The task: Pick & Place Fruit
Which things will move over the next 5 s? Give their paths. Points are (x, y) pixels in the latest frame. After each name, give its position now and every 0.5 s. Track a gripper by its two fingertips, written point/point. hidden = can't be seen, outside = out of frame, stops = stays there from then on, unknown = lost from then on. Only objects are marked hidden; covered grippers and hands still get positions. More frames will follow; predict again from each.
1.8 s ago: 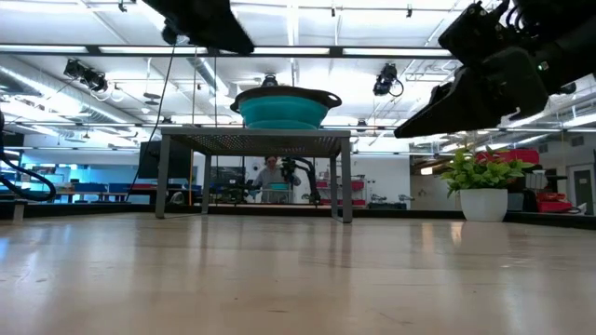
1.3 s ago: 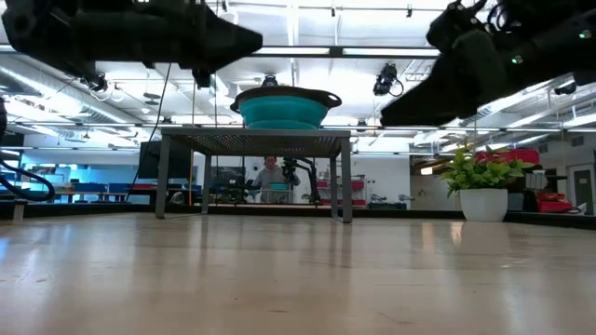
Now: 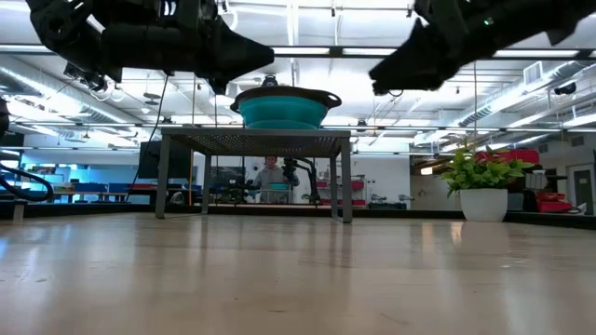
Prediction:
robot's left gripper: (274, 59)/(274, 54) (209, 57)/(209, 56) (175, 55)/(175, 54) (163, 66)/(163, 66) (163, 77)/(163, 76) stops
robot's right gripper: (367, 75)/(370, 86) (407, 81)/(407, 93) (422, 82)/(421, 91) (424, 82)/(423, 90) (424, 81)/(423, 89) (425, 79)/(423, 88) (428, 80)/(425, 86) (446, 73)/(445, 74) (464, 73)/(463, 74) (484, 57)/(484, 58) (479, 41)/(479, 41)

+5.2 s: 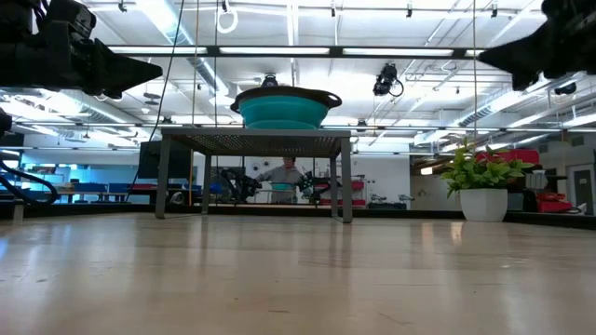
robot's right gripper: (480, 56)/(479, 57) (473, 87)/(472, 88) stops

